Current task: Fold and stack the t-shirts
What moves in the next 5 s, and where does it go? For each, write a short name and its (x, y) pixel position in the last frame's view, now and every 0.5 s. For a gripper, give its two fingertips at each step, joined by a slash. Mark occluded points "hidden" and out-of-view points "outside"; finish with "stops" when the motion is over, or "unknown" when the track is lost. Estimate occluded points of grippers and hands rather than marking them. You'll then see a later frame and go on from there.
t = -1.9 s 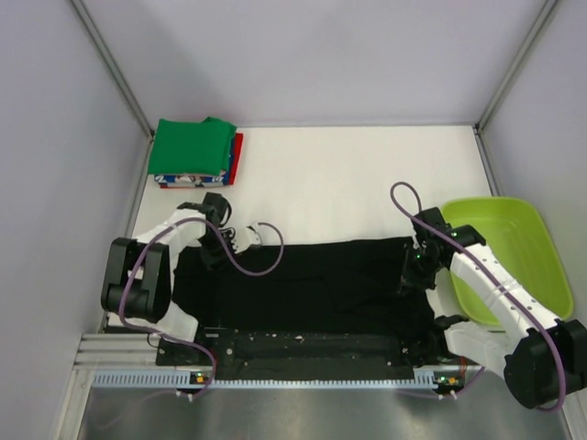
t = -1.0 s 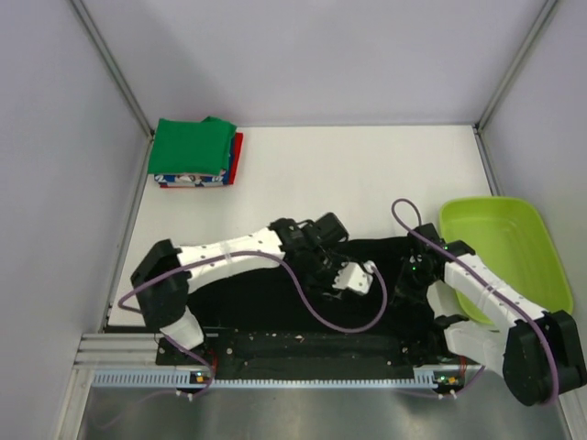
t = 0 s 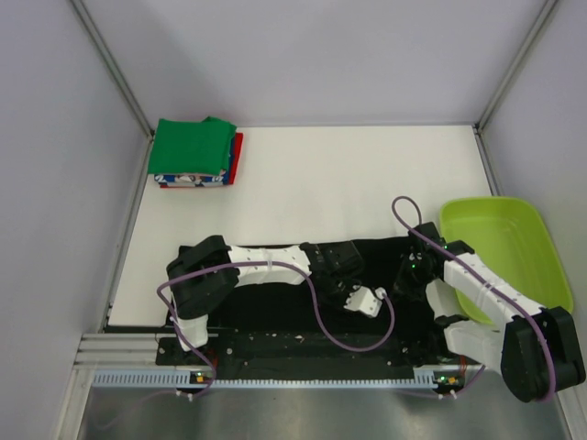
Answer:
black t-shirt: (305, 287) (305, 287) (305, 287) (305, 288) (305, 288) (301, 253) (303, 243) (313, 235) (320, 229) stops
robot's left gripper: (340, 308)/(340, 308) (335, 302)/(335, 302) (323, 307)/(323, 307) (320, 303)/(314, 313) (287, 254)/(288, 260) (238, 254)/(241, 260) (209, 257)/(214, 262) (248, 285)/(249, 292) (262, 281)/(260, 294) (259, 313)/(252, 326) (259, 315)/(259, 315)
robot's right gripper: (389, 299)/(390, 300) (389, 300)/(389, 301) (383, 314)/(384, 314) (380, 302)/(398, 312) (399, 264)/(399, 264) (374, 189)/(374, 189) (387, 203)/(388, 203) (364, 163)/(366, 163) (354, 167)/(371, 163) (338, 326)/(327, 302) (330, 334)/(327, 327)

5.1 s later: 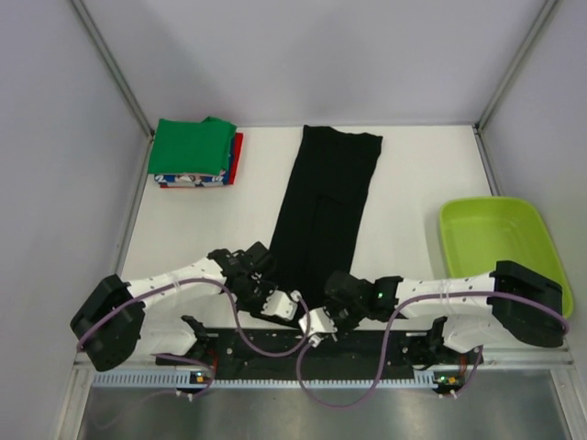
black t-shirt: (320, 229) (326, 207) (328, 197) (329, 193) (329, 193) (329, 193) (329, 195) (328, 251) (326, 250) (333, 238) (348, 228)
robot's left gripper: (259, 314)/(259, 314) (283, 251)/(283, 251) (291, 197)/(291, 197) (286, 183)/(289, 189) (276, 189)/(279, 201) (285, 240)/(283, 253) (281, 245)/(281, 245) (260, 286)/(260, 286) (277, 234)/(277, 234) (304, 192)/(304, 192) (319, 183)/(320, 185)
robot's right gripper: (328, 326)/(327, 326) (337, 260)/(337, 259) (356, 212)/(356, 212) (357, 204)/(361, 198) (348, 220)/(357, 201) (349, 267)/(350, 251) (351, 259)/(351, 258) (346, 309)/(345, 309) (366, 252)/(366, 252) (381, 220)/(381, 220) (389, 213)/(390, 213)

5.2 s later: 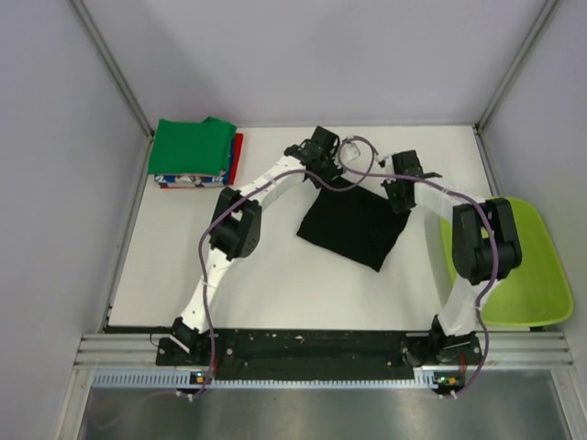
black t-shirt: (355, 223) (356, 219) (353, 218) (350, 215) (349, 219) (349, 219) (350, 219) (313, 200) (250, 163) (234, 154) (223, 142)
robot's left gripper: (315, 168)/(322, 181) (304, 164)/(314, 177) (314, 205)/(318, 210) (316, 229)/(319, 232) (308, 227)/(312, 231) (302, 188)/(314, 194) (319, 207)/(319, 207) (283, 181)/(283, 181) (235, 139)/(235, 139) (212, 124)/(212, 124) (198, 106)/(198, 106)
robot's right gripper: (398, 208)/(400, 208) (393, 199)/(416, 200) (388, 217)/(391, 217) (396, 207)/(404, 207) (381, 249)/(381, 249) (386, 205)/(411, 210) (382, 208)/(411, 214) (385, 208)/(415, 213) (387, 211)/(418, 215) stops

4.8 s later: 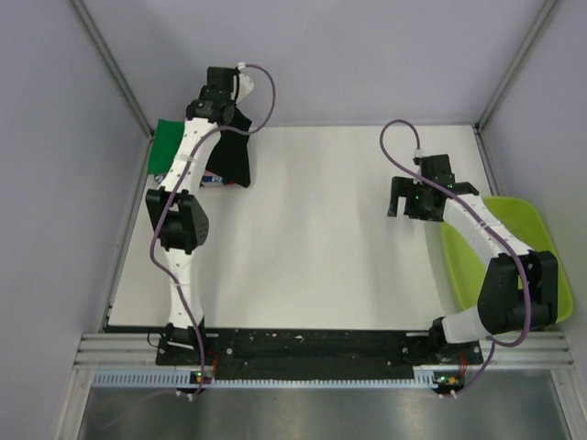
black t-shirt: (226, 147) (218, 133) (219, 132) (225, 132) (221, 131) (202, 129) (202, 136) stops
robot's left gripper: (202, 111)/(202, 111) (192, 98)/(192, 98) (195, 98)/(195, 98) (211, 97)/(211, 97) (203, 94)/(203, 94) (168, 98)/(168, 98) (147, 122)/(165, 137) (212, 114)/(229, 131) (235, 167)/(240, 173) (238, 163)/(256, 185) (243, 181)/(262, 201)

